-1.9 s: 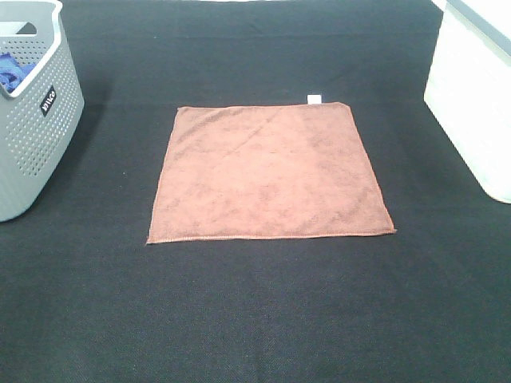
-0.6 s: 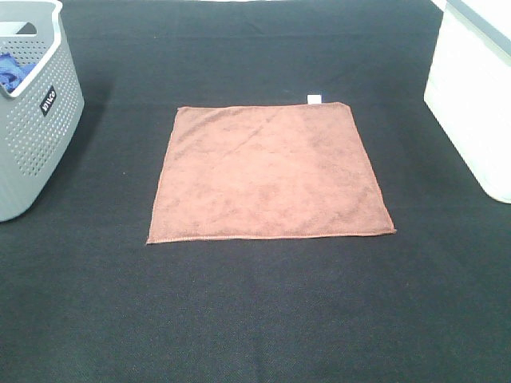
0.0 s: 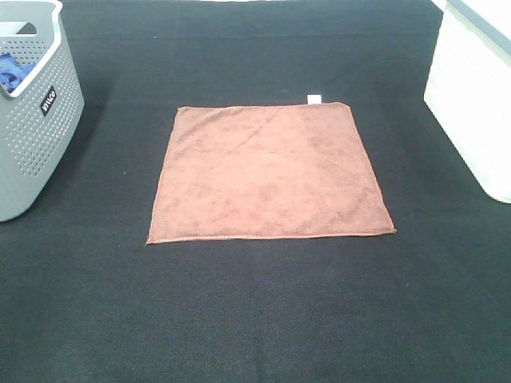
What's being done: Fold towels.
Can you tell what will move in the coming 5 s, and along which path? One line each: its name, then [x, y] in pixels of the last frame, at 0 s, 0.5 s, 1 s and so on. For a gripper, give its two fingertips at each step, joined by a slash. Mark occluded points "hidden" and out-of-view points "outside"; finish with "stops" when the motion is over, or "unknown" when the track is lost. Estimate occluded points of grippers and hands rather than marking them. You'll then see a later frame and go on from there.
left gripper: outside outside outside outside outside outside outside [158, 207]/[129, 229] [162, 207]/[133, 229] [171, 208]/[142, 230] [175, 211]/[150, 230]
right gripper: outside outside outside outside outside outside outside [358, 172]/[403, 192] [355, 176]/[399, 196] [350, 185]/[392, 204] [350, 193]/[386, 209]

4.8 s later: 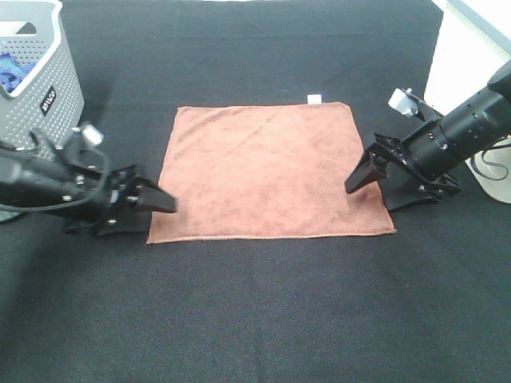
orange towel: [269, 174] [268, 176] [268, 179] [266, 194] [258, 191] [259, 167] [259, 155] stops
left gripper: [176, 209]/[147, 231] [173, 215]/[154, 229] [171, 220]/[161, 228] [159, 251]/[155, 254] [147, 231]/[144, 235] [162, 147]/[159, 149] [167, 123]/[164, 127] [179, 127]/[157, 137] [173, 136]/[137, 149] [180, 141]/[142, 158] [187, 151]/[171, 160]
right gripper: [347, 190]/[388, 209] [355, 197]/[383, 210] [364, 204]/[377, 211] [377, 231]/[381, 234] [373, 204]/[376, 207] [353, 142]/[356, 145] [350, 124]/[353, 127] [335, 128]/[361, 140] [340, 135]/[382, 148] [345, 139]/[392, 151] [346, 139]/[393, 151]

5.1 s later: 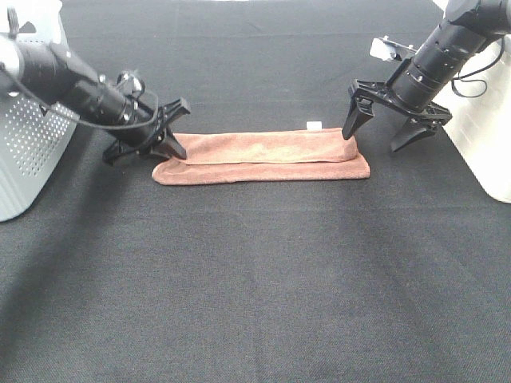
orange towel: [261, 157] [226, 147] [233, 141] [252, 146] [263, 151] [268, 154] [268, 154] [269, 154] [273, 154] stops
left gripper: [186, 156]/[180, 159] [152, 117]/[147, 119] [187, 80]/[182, 83] [243, 96]/[238, 99] [289, 95]/[268, 112] [306, 69]/[267, 95] [241, 39]/[205, 65] [239, 54]/[202, 75] [239, 61]/[201, 80] [239, 65]/[201, 83] outside
right gripper: [346, 138]/[393, 150] [346, 138]/[393, 150] [347, 138]/[393, 150] [347, 138]/[394, 150] [344, 136]/[391, 149] [322, 116]/[368, 130] [245, 106]/[275, 133] [283, 119]/[311, 144] [307, 117]/[346, 135] [342, 93]/[391, 103] [393, 36]/[457, 44]

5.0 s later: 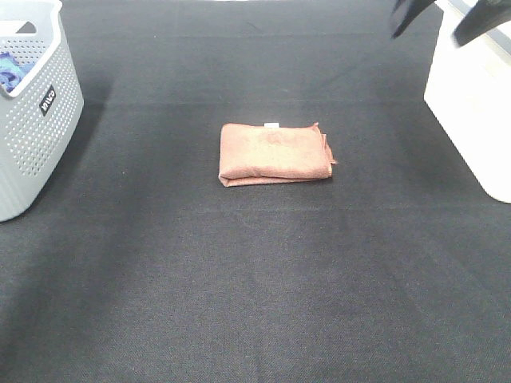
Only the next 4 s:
right gripper: [393, 36]/[457, 44] [451, 12]/[471, 63] outside outside outside outside outside outside outside

